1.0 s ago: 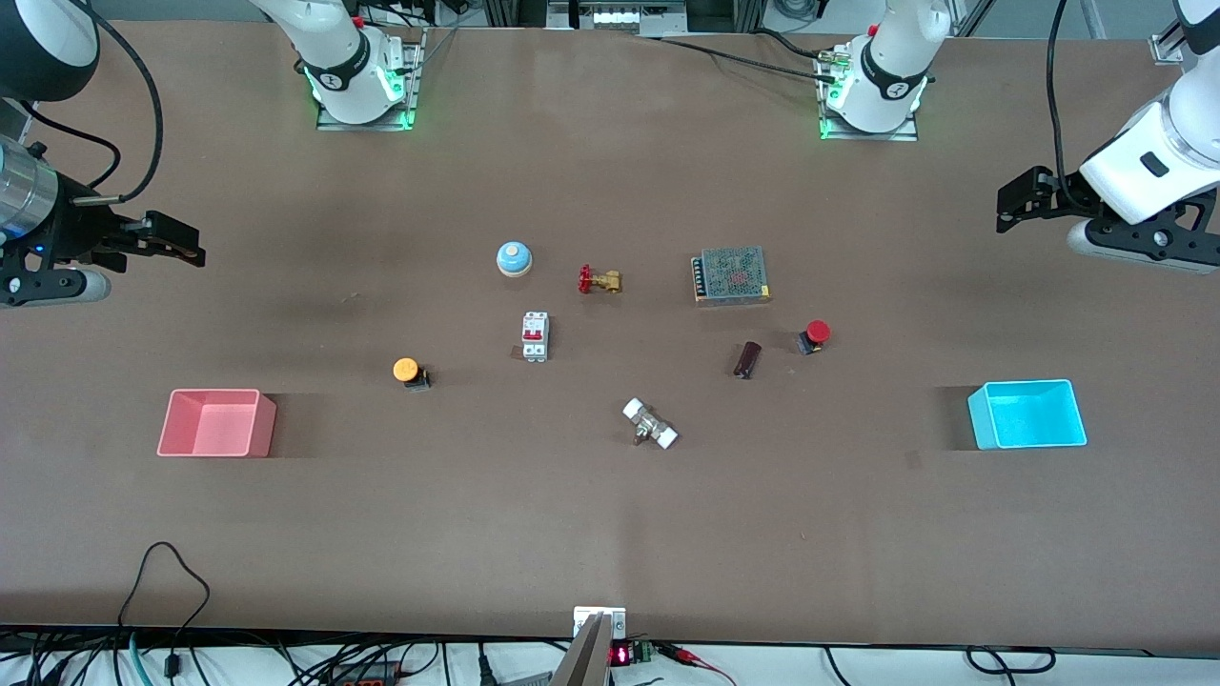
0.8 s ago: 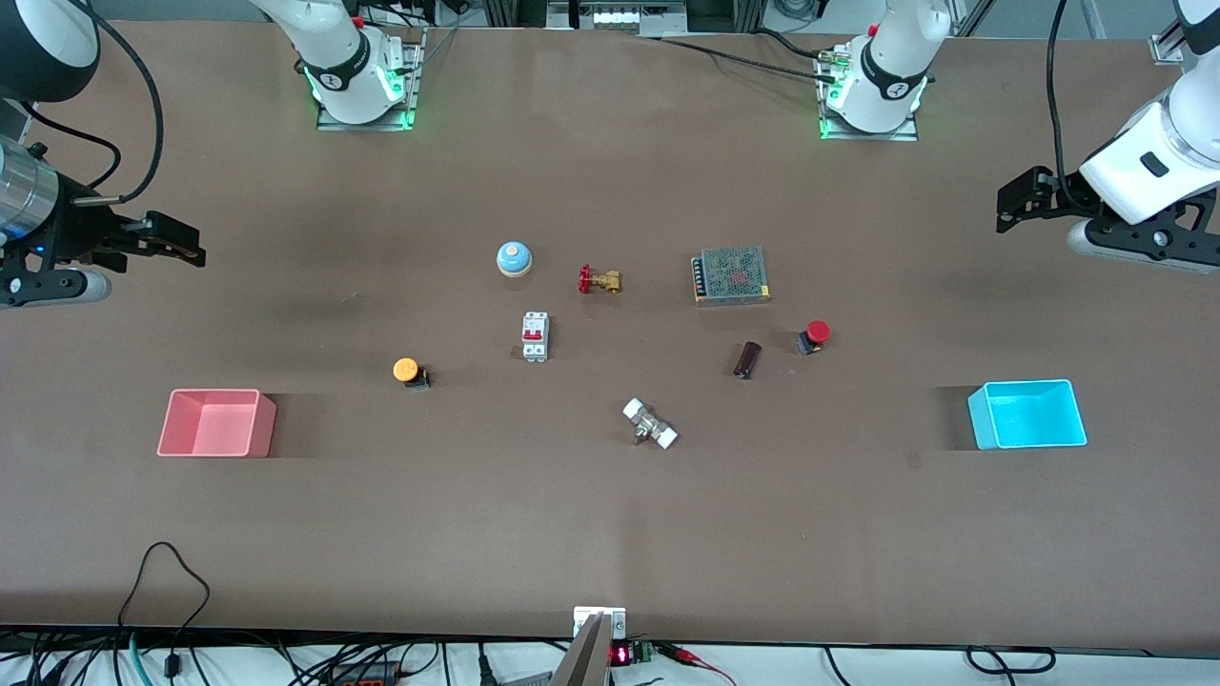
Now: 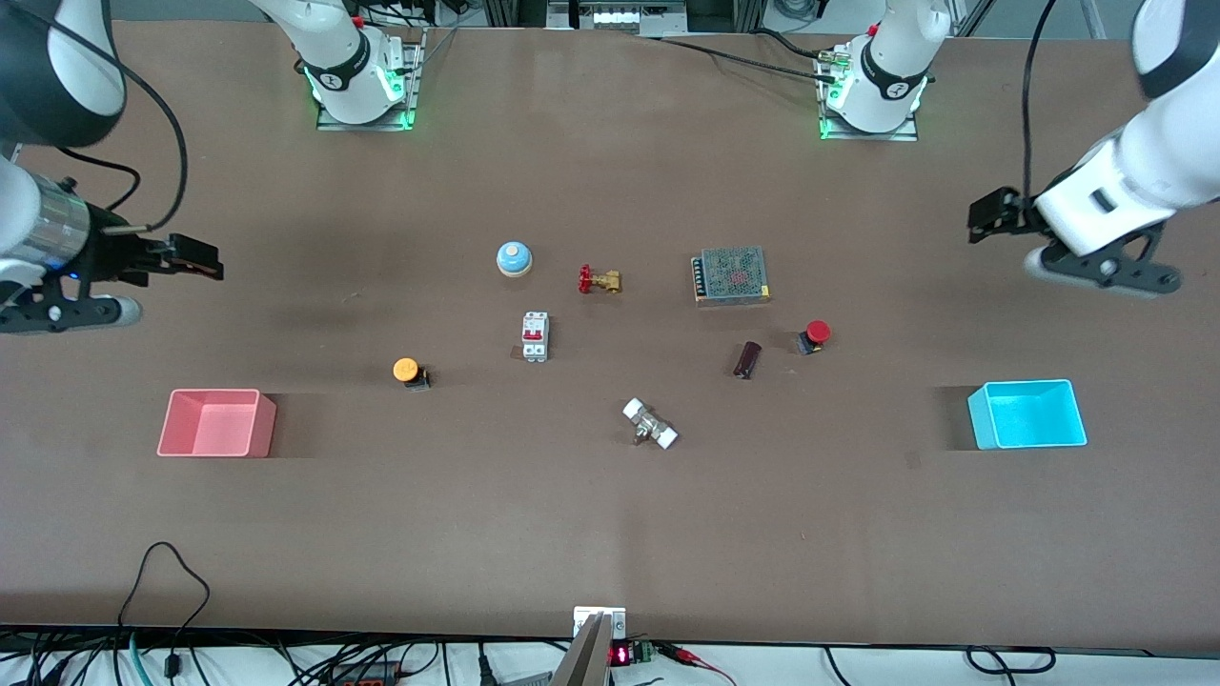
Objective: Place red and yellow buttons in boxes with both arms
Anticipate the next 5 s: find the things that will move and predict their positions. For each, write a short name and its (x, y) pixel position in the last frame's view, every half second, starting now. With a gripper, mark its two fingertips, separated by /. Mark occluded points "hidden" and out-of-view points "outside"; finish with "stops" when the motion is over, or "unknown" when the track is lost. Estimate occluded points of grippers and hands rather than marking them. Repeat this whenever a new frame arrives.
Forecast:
yellow push button: (410, 373) (410, 373) (410, 373) (410, 373) (410, 373) (410, 373) (410, 373) (409, 373) (326, 370) (206, 378) (187, 404)
red push button: (814, 337) (814, 337) (814, 337) (814, 337) hidden hidden hidden hidden hidden hidden (1026, 387)
robot's left gripper: (972, 238)/(1045, 252) (895, 291)/(962, 297) (832, 324)/(891, 322) (803, 346)/(854, 339) (792, 347)/(840, 337) (777, 341)/(823, 331) (781, 342)/(825, 333) (791, 342)/(818, 337) (804, 335)/(822, 331) (884, 340)/(905, 338) (1009, 382)/(1032, 384)
robot's right gripper: (150, 280)/(218, 274) (213, 330)/(277, 320) (283, 360)/(341, 351) (343, 371)/(398, 365) (367, 373)/(419, 366) (383, 376)/(433, 368) (394, 377)/(427, 371) (400, 378)/(420, 375) (307, 371)/(330, 367) (194, 378)/(219, 376) (181, 404)/(204, 403)

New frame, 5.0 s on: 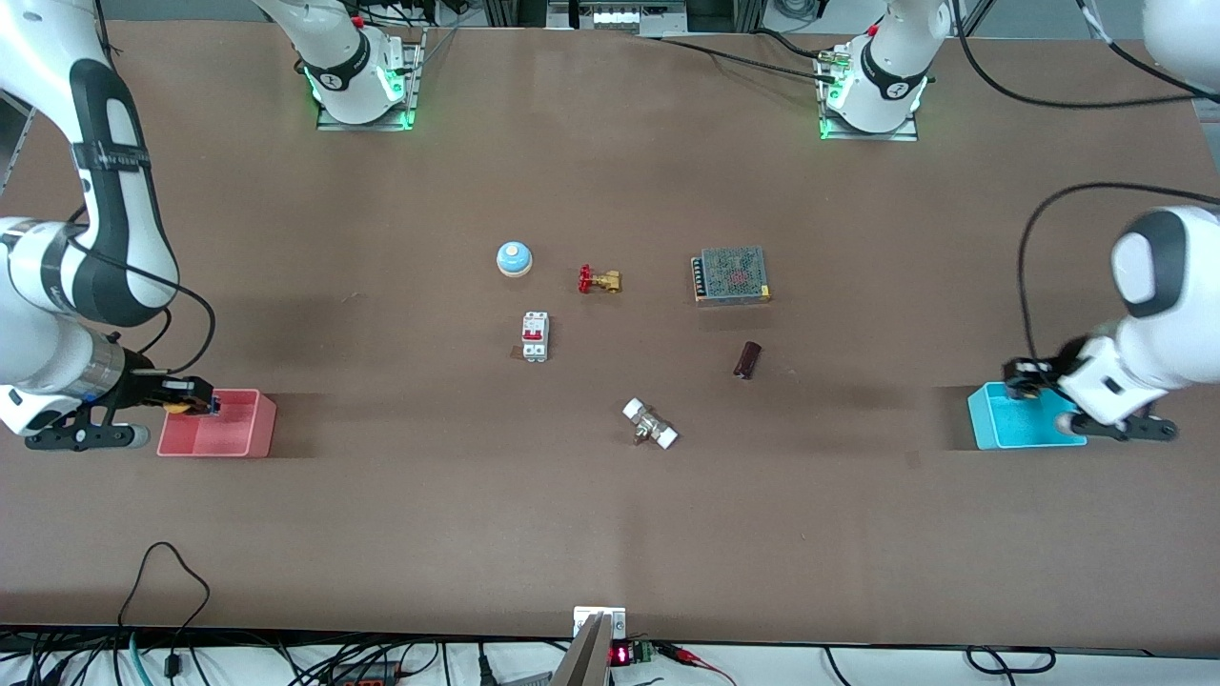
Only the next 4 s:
yellow push button: (187, 404) (204, 419) (207, 422) (212, 421) (217, 420) stops
red push button: (1026, 387) (1032, 421) (1038, 416) (1030, 413) stops
robot's left gripper: (1009, 382)/(1032, 384) (1017, 419)/(1037, 421) (1028, 412)/(1048, 413) (1011, 407)/(1030, 408) (1004, 410)/(1034, 411) (1018, 396)/(1072, 400) (1013, 352)/(1075, 357) (1004, 278)/(1079, 285) (1006, 246)/(1087, 253)
robot's right gripper: (181, 404)/(204, 403) (196, 418)/(217, 418) (200, 420)/(221, 420) (203, 418)/(228, 419) (201, 417)/(234, 418) (174, 405)/(229, 404) (128, 350)/(193, 344) (112, 281)/(185, 270) (116, 254)/(188, 247)

